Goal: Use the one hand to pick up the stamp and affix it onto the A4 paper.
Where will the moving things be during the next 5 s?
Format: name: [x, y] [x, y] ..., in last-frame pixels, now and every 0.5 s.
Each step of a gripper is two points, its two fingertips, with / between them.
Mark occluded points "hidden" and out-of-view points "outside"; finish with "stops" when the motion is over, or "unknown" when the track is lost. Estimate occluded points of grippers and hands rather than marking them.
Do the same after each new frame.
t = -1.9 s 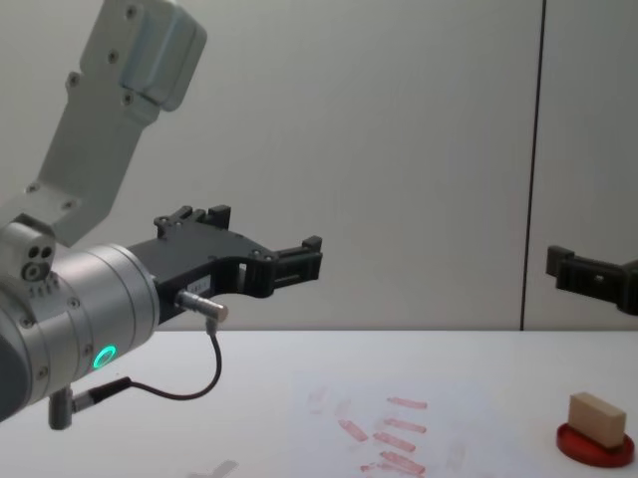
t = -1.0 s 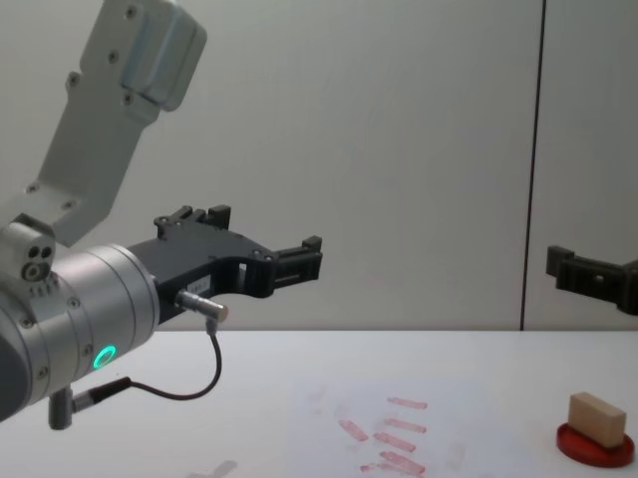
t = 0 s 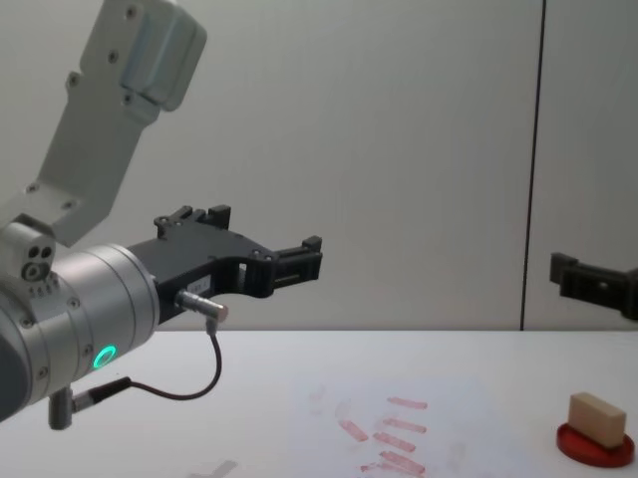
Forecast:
robot's right gripper: [552, 266]/outside [581, 312]/outside [619, 332]/outside [631, 352]/outside [605, 371]/outside [573, 388]/outside [559, 403]/[628, 388] [549, 408]/[618, 393] [547, 409]/[616, 394] [554, 420]/[622, 405] [559, 422]/[619, 409]

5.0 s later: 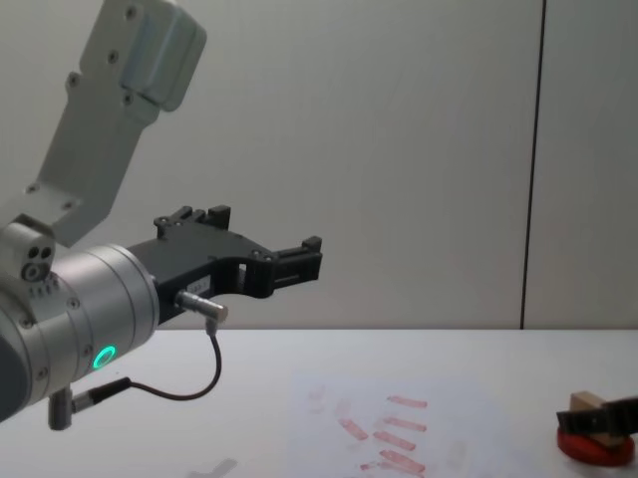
wooden stamp: [597, 420] [598, 419] [598, 418] [599, 417] [599, 424] [599, 430] [590, 407] [580, 384] [543, 371] [498, 367] [491, 371]
robot's right gripper: [559, 422]/[619, 409] [575, 420]/[605, 413] [584, 418]/[600, 415] [580, 416]/[596, 412] [577, 422]/[593, 418] [581, 433]/[597, 429] [581, 435]/[597, 431] [570, 394]/[586, 390] [527, 358]/[542, 354] [475, 370]/[489, 366] [472, 376]/[485, 370]

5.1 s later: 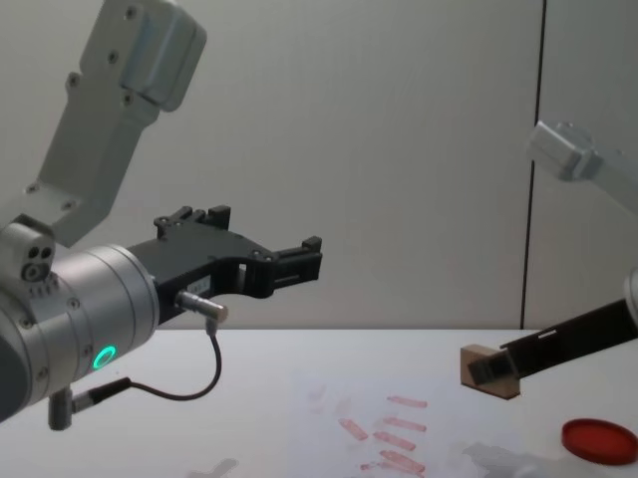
wooden stamp: [489, 371] [478, 363] [472, 367] [483, 375] [489, 388] [485, 401] [481, 413] [478, 427] [474, 432] [472, 438] [472, 446]
white A4 paper with red marks: [401, 432] [401, 432] [401, 432] [401, 432] [401, 432] [401, 432] [401, 432] [401, 432] [397, 433] [394, 436] [391, 441]
robot's right gripper: [473, 374]/[486, 369] [461, 366]/[473, 359] [454, 371]/[467, 364] [467, 376]/[480, 370] [471, 390]/[486, 385] [467, 402]/[483, 398] [463, 413]/[479, 409] [461, 428]/[476, 423] [457, 436]/[472, 430] [455, 442]/[471, 437] [456, 457]/[471, 451]

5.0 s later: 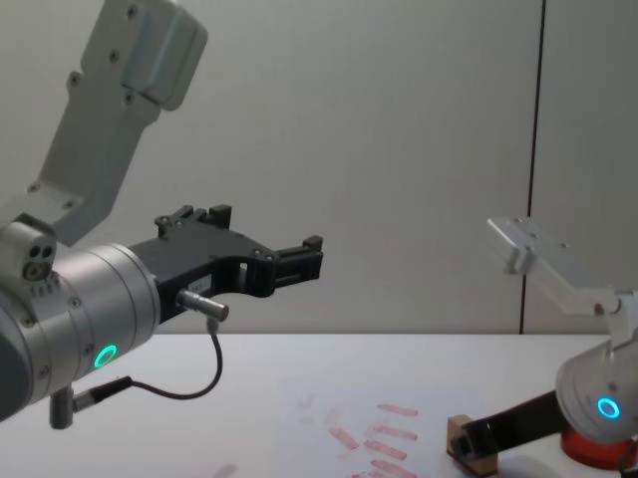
wooden stamp: [472, 446] [472, 442] [481, 417] [507, 377] [532, 338] [592, 357] [603, 370] [610, 394] [609, 402] [604, 408] [597, 417]
robot's right gripper: [456, 457]/[471, 451] [455, 457]/[471, 452] [450, 392]/[466, 388] [456, 329]/[471, 326] [519, 340]/[536, 337] [575, 358]/[592, 355] [586, 372]/[603, 369] [593, 396]/[610, 394] [594, 405]/[610, 402] [587, 411]/[603, 407] [577, 416]/[598, 410]

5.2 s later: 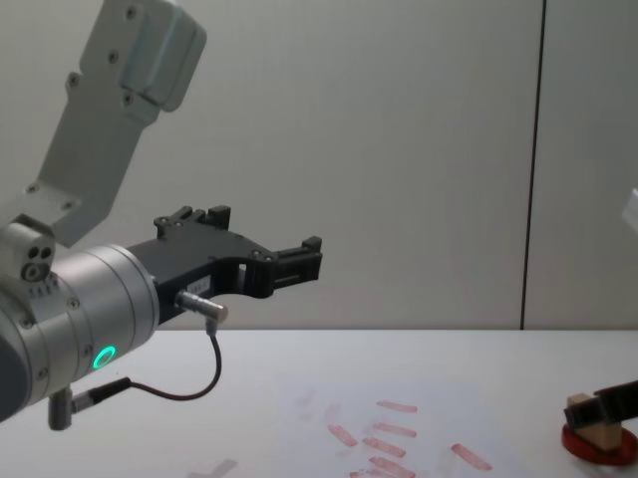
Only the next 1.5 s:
robot's right gripper: [569, 418]/[603, 410] [552, 419]/[615, 403] [527, 366]/[592, 349] [511, 315]/[574, 296]

